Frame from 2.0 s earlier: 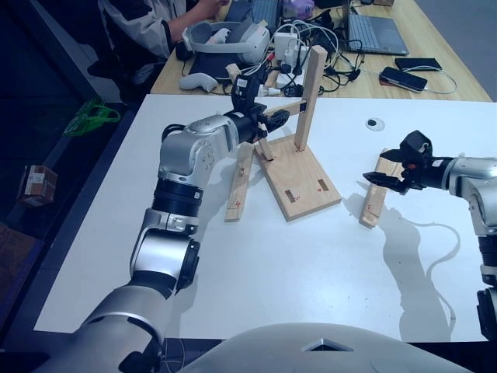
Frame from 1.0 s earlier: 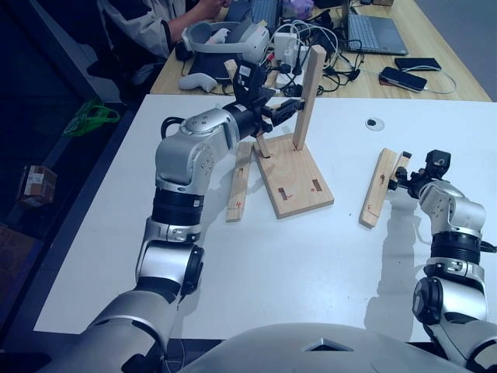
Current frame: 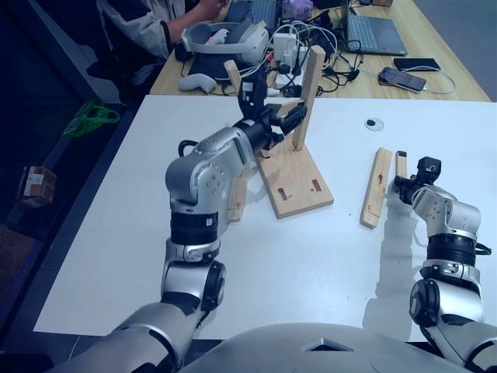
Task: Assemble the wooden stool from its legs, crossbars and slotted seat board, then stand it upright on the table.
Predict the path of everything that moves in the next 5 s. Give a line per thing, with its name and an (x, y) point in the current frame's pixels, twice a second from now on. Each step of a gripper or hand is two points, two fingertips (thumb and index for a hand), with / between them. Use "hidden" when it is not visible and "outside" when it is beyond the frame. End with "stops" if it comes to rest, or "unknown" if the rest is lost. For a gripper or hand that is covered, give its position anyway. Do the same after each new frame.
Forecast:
black-tipped wooden crossbar: (401, 170) (403, 125) (387, 102) (344, 112) (301, 122) (297, 122) (298, 131) (299, 136) (285, 125) (263, 110) (249, 121)
left gripper: (275, 97)/(306, 106) (286, 72)/(313, 101) (295, 66)/(316, 105) (300, 86)/(313, 124) (305, 106)/(309, 143) (311, 120)/(310, 148) (314, 135)/(311, 145) (315, 137)/(312, 146) (297, 120)/(297, 128) (269, 99)/(273, 107) (247, 115)/(254, 118)
right gripper: (398, 180)/(408, 180) (399, 140)/(412, 139) (385, 121)/(399, 118) (348, 133)/(361, 127) (311, 146)/(323, 137) (307, 146)/(319, 138) (308, 149)/(321, 140) (308, 150)/(323, 139) (311, 143)/(332, 129) (316, 131)/(346, 118) (328, 120)/(360, 119)

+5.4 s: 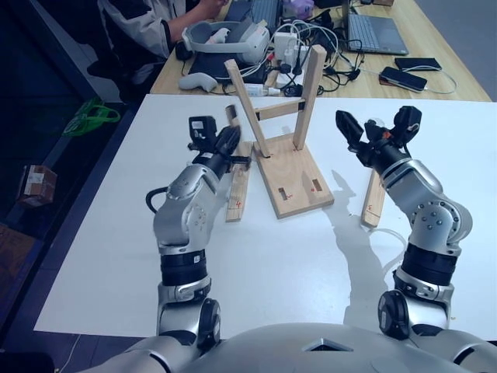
black-tipped wooden crossbar: (237, 131) (290, 157) (314, 172) (288, 158) (242, 153) (226, 157) (224, 162) stops
wooden leg marked 4: (239, 182) (239, 182) (239, 182) (239, 182) (239, 182) (232, 185) (231, 188) stops
left gripper: (229, 127)/(238, 127) (290, 145)/(297, 151) (316, 157)/(321, 165) (286, 143)/(292, 152) (238, 136)/(246, 141) (220, 143)/(229, 146) (218, 149)/(227, 154) (219, 151)/(229, 156) (221, 152)/(230, 156) (220, 150)/(231, 155) (208, 146)/(229, 151)
right gripper: (338, 111)/(370, 120) (317, 113)/(332, 114) (299, 115)/(308, 113) (306, 109)/(314, 108) (331, 103)/(339, 102) (336, 106)/(344, 106) (336, 108)/(344, 108) stops

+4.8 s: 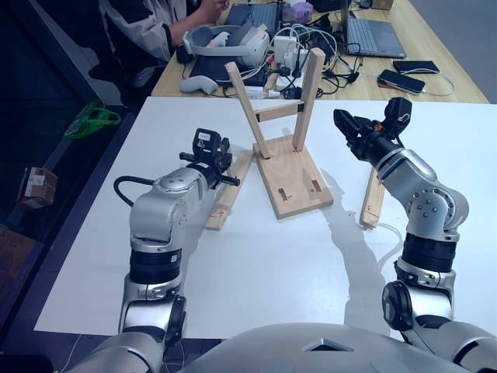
left gripper: (220, 150)/(231, 155) (189, 141)/(224, 146) (169, 60)/(209, 62) (194, 99)/(231, 100) (195, 85)/(233, 85) (190, 58)/(231, 58) (191, 66)/(232, 66) (195, 80)/(235, 81) (199, 78)/(239, 79) (193, 75)/(233, 76) (187, 71)/(228, 73)
right gripper: (335, 110)/(342, 110) (333, 111)/(341, 111) (334, 111)/(342, 111) (333, 112)/(341, 112) (333, 112)/(341, 112) (333, 113)/(341, 113) (333, 113)/(341, 113) (332, 113)/(340, 113) (335, 112)/(345, 112) (349, 107)/(369, 107) (363, 102)/(393, 102)

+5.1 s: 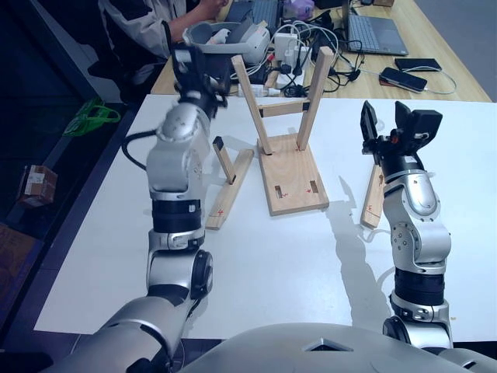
black-tipped wooden crossbar: (225, 160) (225, 160) (225, 160) (225, 160) (219, 163) (203, 170) (191, 161) (180, 142) (179, 118) (214, 69) (250, 20)
wooden leg marked 4: (230, 189) (230, 189) (230, 189) (230, 189) (227, 188) (218, 185) (212, 172) (206, 153) (208, 130) (240, 87) (271, 44)
left gripper: (186, 71)/(227, 72) (192, 90)/(230, 91) (198, 109)/(234, 110) (225, 128)/(254, 136) (231, 146)/(256, 158) (206, 162)/(231, 172) (196, 166)/(216, 173) (194, 161)/(209, 166) (197, 149)/(207, 152) (215, 103)/(225, 114) (232, 58)/(243, 76)
right gripper: (366, 101)/(398, 101) (365, 103)/(396, 104) (365, 106)/(395, 106) (363, 108)/(392, 108) (361, 109)/(390, 110) (359, 111)/(388, 112) (360, 107)/(388, 108) (361, 99)/(389, 100) (361, 85)/(388, 87) (358, 50)/(380, 51) (355, 14)/(372, 14)

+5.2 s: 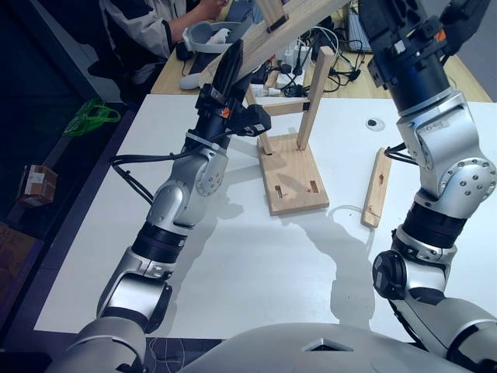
black-tipped wooden crossbar: (264, 1) (261, 1) (281, 2) (286, 2) (291, 2) (294, 2) (313, 48) (335, 104) (348, 154) (349, 158) (340, 144)
wooden leg marked 4: (283, 27) (279, 26) (294, 36) (297, 36) (300, 37) (299, 39) (324, 76) (355, 122) (376, 160) (379, 161) (371, 149)
left gripper: (239, 40)/(250, 61) (235, 35)/(247, 58) (251, 41)/(259, 62) (253, 40)/(261, 62) (256, 39)/(262, 62) (258, 37)/(271, 68) (250, 65)/(272, 86) (240, 101)/(270, 107) (234, 121)/(268, 118) (230, 118)/(265, 115) (231, 115)/(267, 113)
right gripper: (353, 0)/(369, 0) (350, 12)/(366, 0) (343, 15)/(357, 0) (343, 16)/(352, 0) (343, 18)/(346, 0) (342, 18)/(344, 0) (360, 56)/(361, 40) (382, 103)/(383, 90) (395, 143)/(393, 133) (394, 146)/(393, 136) (387, 131)/(387, 122)

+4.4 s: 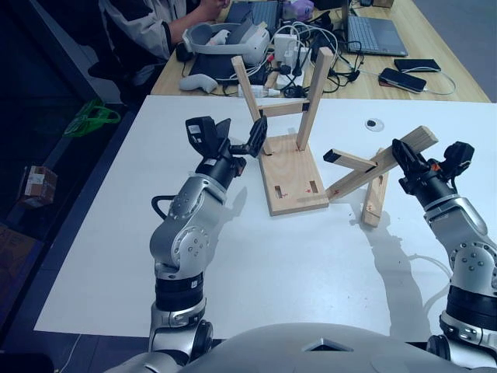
slotted wooden seat board: (292, 174) (292, 174) (292, 174) (292, 175) (293, 175) (293, 175) (293, 176) (293, 177) (306, 182) (312, 182) (312, 181)
wooden leg: (252, 106) (252, 106) (252, 106) (251, 108) (251, 109) (250, 110) (249, 112) (247, 114) (263, 118) (272, 117) (272, 115)
wooden leg: (313, 99) (313, 99) (313, 99) (311, 99) (310, 99) (309, 99) (307, 100) (304, 100) (321, 105) (330, 106) (330, 104)
black-tipped wooden crossbar: (283, 109) (283, 109) (283, 109) (282, 110) (281, 110) (280, 111) (279, 112) (277, 113) (293, 118) (302, 117) (302, 116)
black-tipped wooden crossbar: (350, 161) (342, 146) (334, 147) (328, 153) (325, 155) (323, 158) (317, 162) (312, 166) (330, 173) (337, 172) (337, 170)
wooden leg marked 4: (381, 164) (372, 151) (366, 149) (362, 151) (360, 150) (359, 150) (354, 151) (349, 152) (368, 160) (376, 160) (376, 158)
left gripper: (230, 119)/(265, 116) (231, 116)/(267, 114) (231, 115)/(267, 114) (231, 116)/(267, 114) (224, 118)/(260, 115) (213, 120)/(249, 117) (203, 120)/(239, 117) (193, 120)/(230, 118) (196, 124)/(232, 122) stops
right gripper: (395, 148)/(394, 139) (388, 134)/(388, 125) (379, 132)/(380, 123) (372, 133)/(373, 123) (369, 132)/(370, 122) (365, 133)/(366, 124) (357, 136)/(358, 127) (349, 138)/(350, 130) (370, 147)/(370, 138) (379, 147)/(379, 138) (373, 136)/(393, 135)
hand on the left: (220, 2)/(228, 3) (220, 2)/(228, 3) (220, 2)/(228, 3) (220, 2)/(228, 3) (218, 1)/(226, 2) (218, 2)/(226, 3) (222, 7)/(231, 10) (226, 11)/(236, 16) (221, 4)/(230, 9) (217, 1)/(225, 4) outside

